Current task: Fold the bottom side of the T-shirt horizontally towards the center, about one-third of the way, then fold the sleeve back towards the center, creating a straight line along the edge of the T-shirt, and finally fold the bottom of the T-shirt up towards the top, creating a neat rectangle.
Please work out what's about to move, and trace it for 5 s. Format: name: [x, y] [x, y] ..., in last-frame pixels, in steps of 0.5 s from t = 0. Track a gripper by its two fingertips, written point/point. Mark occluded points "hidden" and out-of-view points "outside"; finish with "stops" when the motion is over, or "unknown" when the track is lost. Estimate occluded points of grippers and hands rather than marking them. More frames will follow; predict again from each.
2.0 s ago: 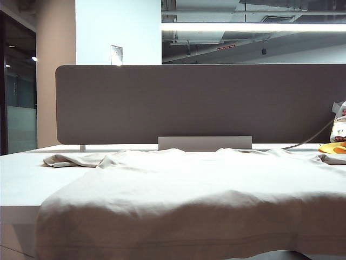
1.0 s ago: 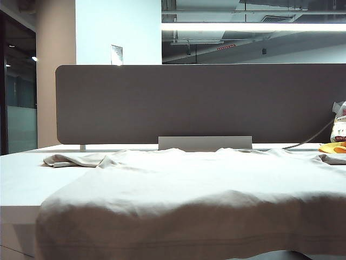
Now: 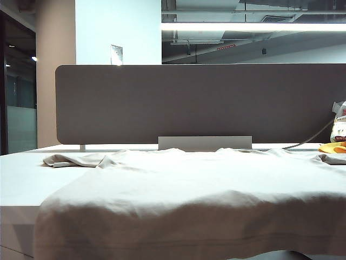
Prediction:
beige T-shirt: [199, 198] [199, 198] [199, 198] [199, 198] [199, 198] [199, 198] [199, 198] [200, 198] [202, 198] [206, 193] [210, 187]
robot's left gripper: outside outside [6, 154]/[9, 152] [21, 184]/[33, 176] [16, 210]/[49, 190] [11, 217]/[52, 194] [28, 237]/[67, 213] [46, 225]/[65, 213] [63, 214]/[65, 212] [80, 194]/[82, 192] [96, 165]/[98, 163]

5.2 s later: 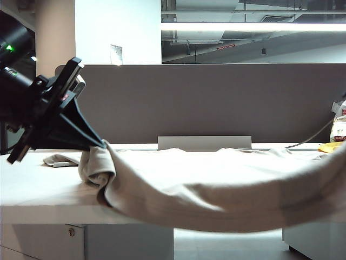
beige T-shirt: [212, 184] [211, 164] [209, 155] [207, 153] [210, 155] [211, 155] [211, 155] [210, 159] [210, 162] stops
robot's left gripper: [102, 151]/[104, 149] [105, 127]/[106, 126] [93, 124]/[95, 123] [101, 121]/[103, 120] [100, 130]/[102, 129] [104, 136]/[105, 136] [102, 140]/[103, 140] [93, 136]/[115, 131] [78, 145]/[113, 137] [82, 164]/[118, 153] [90, 175]/[122, 163]
robot's right gripper: outside outside [341, 132]/[342, 133] [329, 127]/[330, 128] [325, 127]/[326, 128] [321, 130]/[322, 131] [317, 132]/[318, 133] [309, 128]/[327, 141] [313, 128]/[333, 142] [320, 149]/[343, 163] [324, 156]/[345, 168]

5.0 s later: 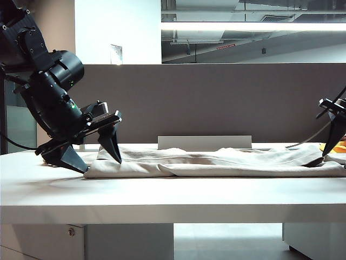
beige T-shirt: [210, 162] [211, 162] [212, 162] [212, 162] [212, 163] [211, 163] [211, 167] [209, 171] [207, 173] stops
robot's left gripper: [90, 175]/[121, 164] [103, 175]/[114, 171] [104, 177]/[112, 174] [104, 177]/[112, 174] [104, 177]/[112, 174] [105, 178]/[107, 177] [90, 178]/[92, 177] [65, 194]/[68, 193] [63, 191]/[66, 190] [48, 191]/[91, 176] [56, 152]/[96, 143]
robot's right gripper: [324, 156]/[345, 167] [334, 162]/[337, 164] [336, 161]/outside [339, 162]/outside [330, 172]/[338, 176] [337, 176]/[339, 176] outside outside outside outside outside

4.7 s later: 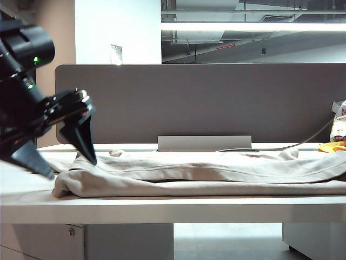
robot's left gripper: [51, 181]/[94, 168] [58, 142]/[98, 135] [51, 143]/[90, 136] [51, 144]/[90, 138] [51, 144]/[90, 137] [51, 143]/[90, 136] [51, 143]/[90, 136] [51, 143]/[90, 136] [49, 146]/[88, 139] [48, 146]/[88, 139] [47, 148]/[87, 141]
robot's right gripper: outside outside outside outside outside outside outside outside [326, 144]/[327, 145] [313, 136]/[314, 136] [264, 135]/[265, 136]

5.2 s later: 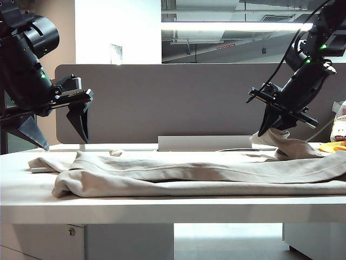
robot's left gripper: [47, 148]/[87, 142] [48, 148]/[88, 141] [48, 148]/[88, 142] [38, 174]/[71, 167] [45, 141]/[81, 131] [20, 148]/[58, 141] [32, 163]/[58, 157] [56, 161]/[60, 160] [117, 135]/[118, 134] [141, 134]/[161, 125] [116, 129]/[144, 124]
robot's right gripper: [259, 136]/[260, 136] [239, 125]/[267, 144] [221, 115]/[245, 137] [229, 112]/[236, 119] [228, 111]/[237, 120] [229, 114]/[238, 122] [229, 114]/[238, 123] [228, 113]/[237, 122] [228, 113]/[237, 122] [227, 113]/[237, 122] [245, 125]/[254, 132]

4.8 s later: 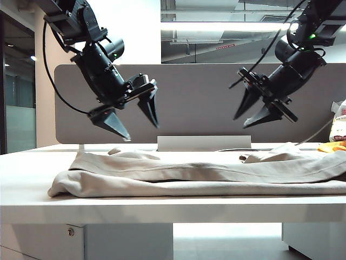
robot's left gripper: [130, 138]/[159, 127] [107, 128]/[136, 124] [102, 109]/[128, 104] [85, 92]/[111, 86] [75, 111]/[105, 104] [74, 139]/[107, 132] [60, 153]/[100, 146] [52, 162]/[99, 154] [51, 174]/[99, 166] [57, 186]/[102, 178] [70, 182]/[89, 179]
robot's right gripper: [232, 118]/[241, 127] [265, 108]/[276, 115] [282, 94]/[293, 101] [297, 92]/[309, 99] [331, 93]/[344, 100] outside outside outside outside outside outside

